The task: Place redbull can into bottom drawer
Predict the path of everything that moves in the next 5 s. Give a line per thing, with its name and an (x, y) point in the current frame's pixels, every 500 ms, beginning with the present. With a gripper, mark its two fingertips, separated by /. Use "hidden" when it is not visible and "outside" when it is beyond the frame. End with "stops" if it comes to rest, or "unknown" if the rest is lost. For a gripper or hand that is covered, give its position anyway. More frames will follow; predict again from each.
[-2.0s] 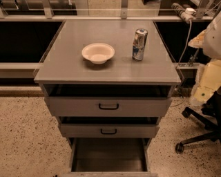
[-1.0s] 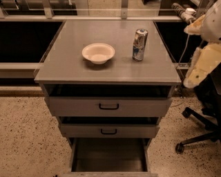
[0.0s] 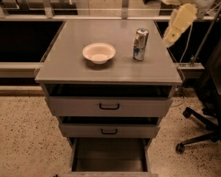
silver and blue Red Bull can: (139, 45) (139, 45) (139, 45) (139, 45) (139, 45) (139, 45) (138, 44) (138, 44) (134, 43) (134, 43) (144, 40)
robot gripper with yellow fingers: (166, 45)/(161, 0) (158, 46)/(157, 9) (151, 46)/(152, 17) (146, 48)/(149, 24) (145, 50)/(148, 28) (137, 55)/(141, 32) (130, 53)/(135, 37) (129, 53)/(134, 37) (129, 49)/(132, 41) (129, 49)/(131, 42) (138, 46)/(140, 39)

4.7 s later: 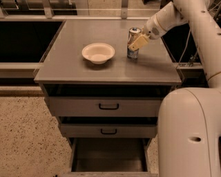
silver and blue Red Bull can: (134, 43) (149, 39) (163, 34) (173, 37) (171, 54) (169, 71) (172, 87) (171, 104) (165, 115) (162, 122) (151, 139)
robot gripper with yellow fingers: (129, 49)/(131, 42) (142, 44)/(145, 38) (155, 40)/(159, 33) (164, 43)/(168, 35) (163, 59)/(166, 52) (162, 76)/(164, 69) (164, 92)/(166, 86) (163, 109)/(165, 103) (158, 119)/(160, 114) (155, 126)/(156, 121) (145, 141)/(147, 137)

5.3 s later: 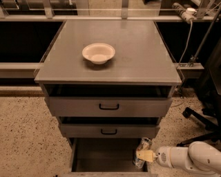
silver and blue Red Bull can: (142, 153) (141, 154) (138, 153) (131, 154) (126, 157) (126, 157) (126, 155) (125, 156) (125, 157) (125, 158) (125, 160)
robot gripper with yellow fingers: (136, 155)/(138, 150) (136, 156)/(137, 151) (133, 154)/(134, 150) (126, 155)/(127, 152) (122, 158)/(123, 154) (122, 159)/(123, 155) (122, 158)/(124, 154) (121, 158)/(123, 154) (121, 158)/(123, 155) (121, 160)/(123, 156) (121, 161)/(123, 157)

